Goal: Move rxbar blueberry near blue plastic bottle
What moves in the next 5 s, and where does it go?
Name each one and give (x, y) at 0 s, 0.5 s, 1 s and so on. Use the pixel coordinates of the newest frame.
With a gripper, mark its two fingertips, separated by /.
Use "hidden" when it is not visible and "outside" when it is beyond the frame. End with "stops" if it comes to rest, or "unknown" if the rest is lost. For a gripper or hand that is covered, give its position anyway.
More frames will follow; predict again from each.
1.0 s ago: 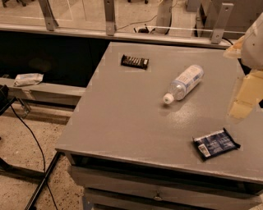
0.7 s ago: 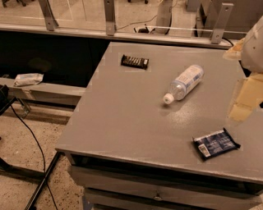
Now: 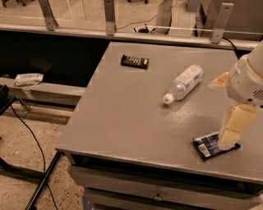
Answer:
dark blue rxbar blueberry: (216, 144) (216, 144) (216, 144) (215, 143) (214, 141) (215, 131) (219, 109) (215, 91) (208, 85) (205, 93) (202, 101)
robot gripper: (210, 86)/(223, 148) (210, 100)/(223, 154) (211, 113)/(223, 161) (211, 123)/(221, 163) (211, 125)/(217, 154) (213, 118)/(216, 140) (218, 96)/(219, 118) (215, 79)/(214, 99) (208, 75)/(206, 92) (205, 82)/(204, 99) (202, 90)/(201, 106)

